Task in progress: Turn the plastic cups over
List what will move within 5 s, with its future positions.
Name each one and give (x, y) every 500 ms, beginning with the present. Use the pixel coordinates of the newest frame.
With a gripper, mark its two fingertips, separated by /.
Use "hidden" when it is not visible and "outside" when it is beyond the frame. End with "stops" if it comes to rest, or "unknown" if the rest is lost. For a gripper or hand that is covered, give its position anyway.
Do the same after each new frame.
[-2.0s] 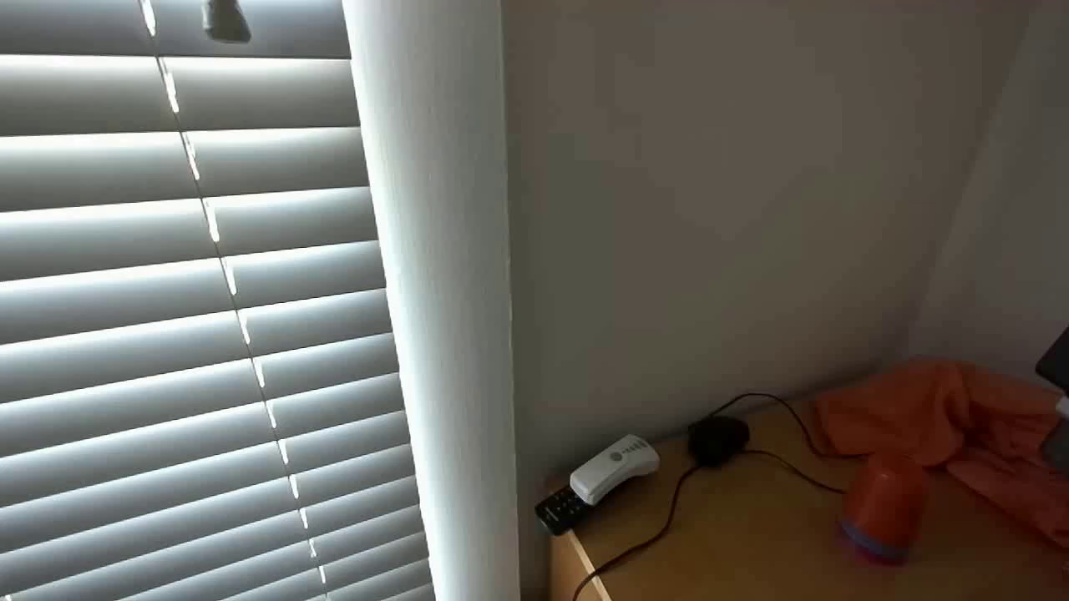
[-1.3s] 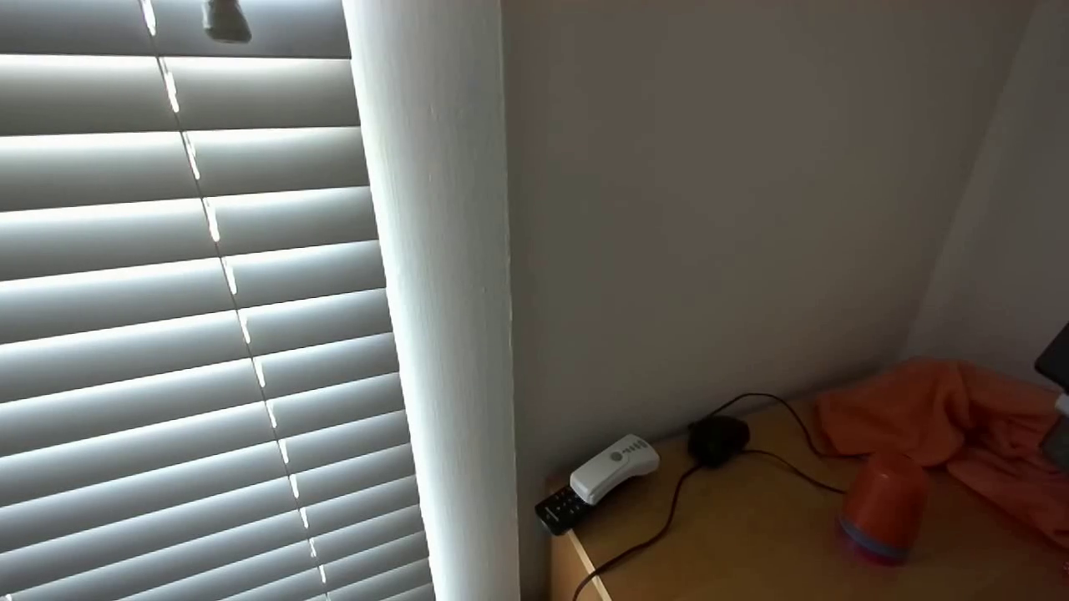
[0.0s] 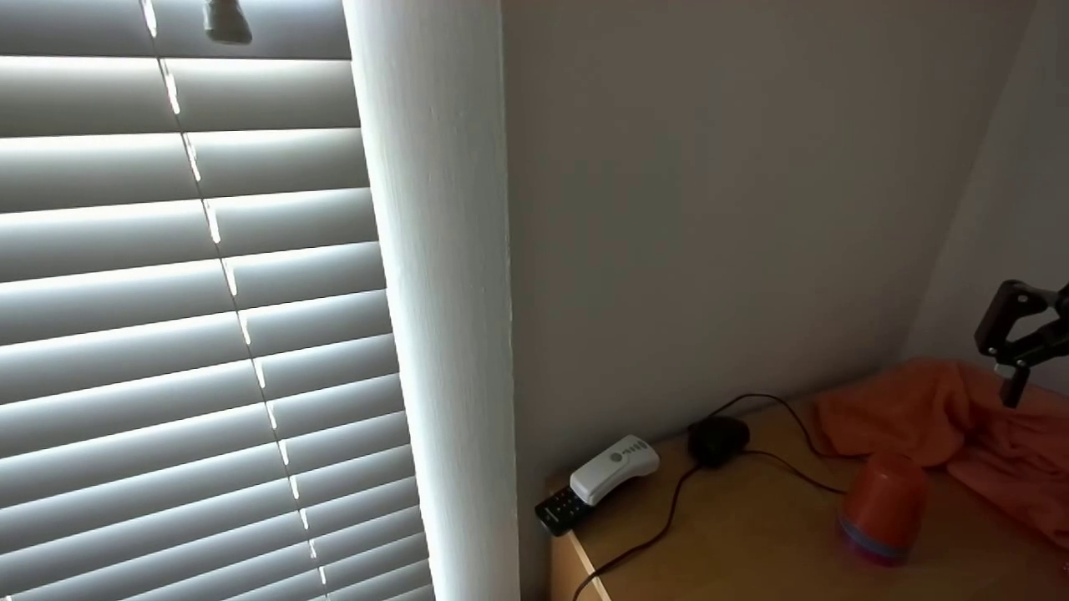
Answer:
stack of colored plastic cups: (882, 507) (882, 507) (882, 507) (882, 507) (882, 507) (884, 510) (886, 512) (885, 513) (880, 512) (876, 503) (878, 486)
black robot gripper: (1009, 406)/(1067, 451) (992, 419)/(1066, 466) (941, 419)/(1054, 467) (906, 438)/(1020, 483) (877, 445)/(978, 491) (867, 459)/(957, 503) (859, 473)/(940, 514) (853, 478)/(935, 519) (845, 482)/(930, 523) (839, 474)/(913, 511) (838, 457)/(909, 494)

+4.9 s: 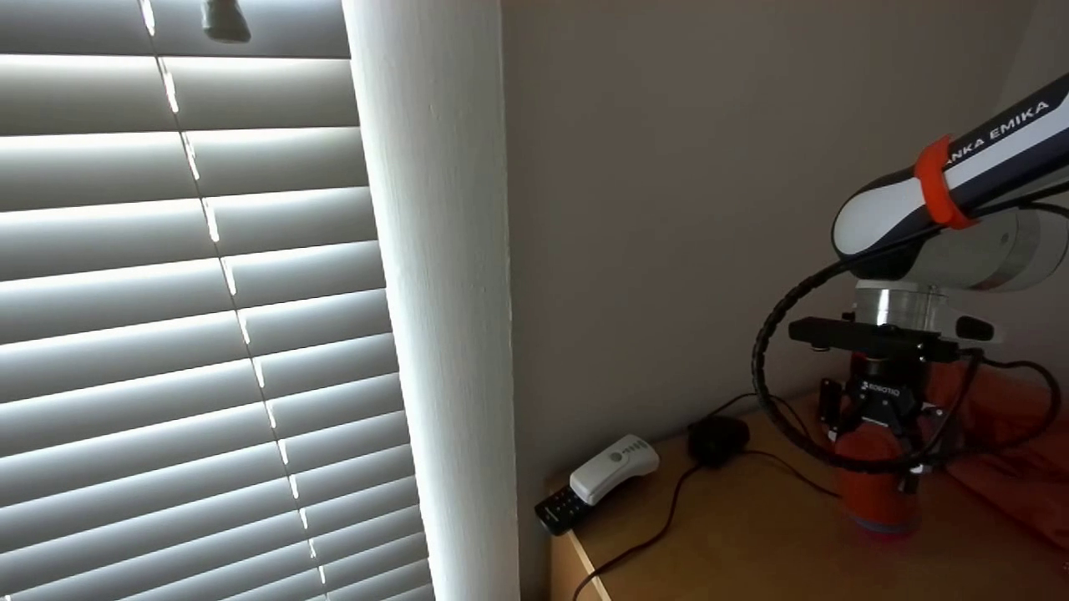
stack of colored plastic cups: (877, 484) (882, 495) (888, 505) (893, 516) (894, 525) stops
black robot gripper: (837, 456)/(909, 492) (848, 466)/(911, 505) (859, 477)/(914, 518) (867, 487)/(915, 529) (867, 495)/(917, 538) (860, 480)/(924, 534) (868, 441)/(926, 486) (883, 436)/(935, 480) (922, 453)/(950, 494) (941, 465)/(950, 509) (955, 481)/(960, 529)

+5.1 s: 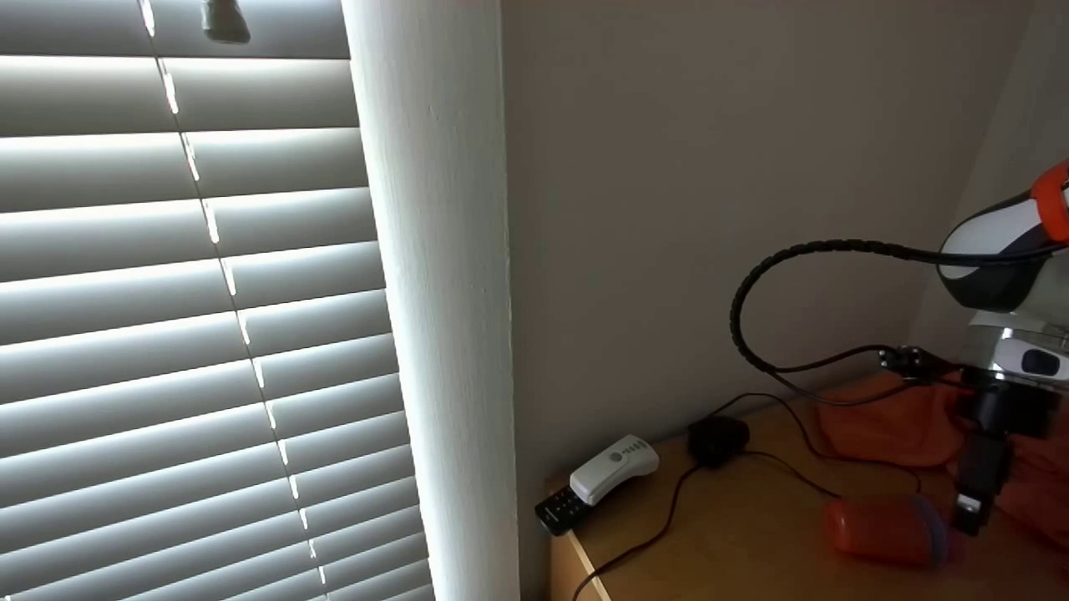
stack of colored plastic cups: (892, 529) (892, 529) (886, 526) (878, 512) (890, 510) (914, 519) (917, 521) (921, 522) (922, 527) stops
black robot gripper: (959, 486)/(964, 534) (929, 486)/(932, 528) (917, 500)/(921, 535) (918, 506)/(922, 525) (930, 501)/(935, 521) (939, 498)/(952, 519) (942, 498)/(966, 529) (946, 499)/(980, 538) (953, 503)/(1000, 546) (961, 498)/(1020, 542) (955, 453)/(1024, 496)

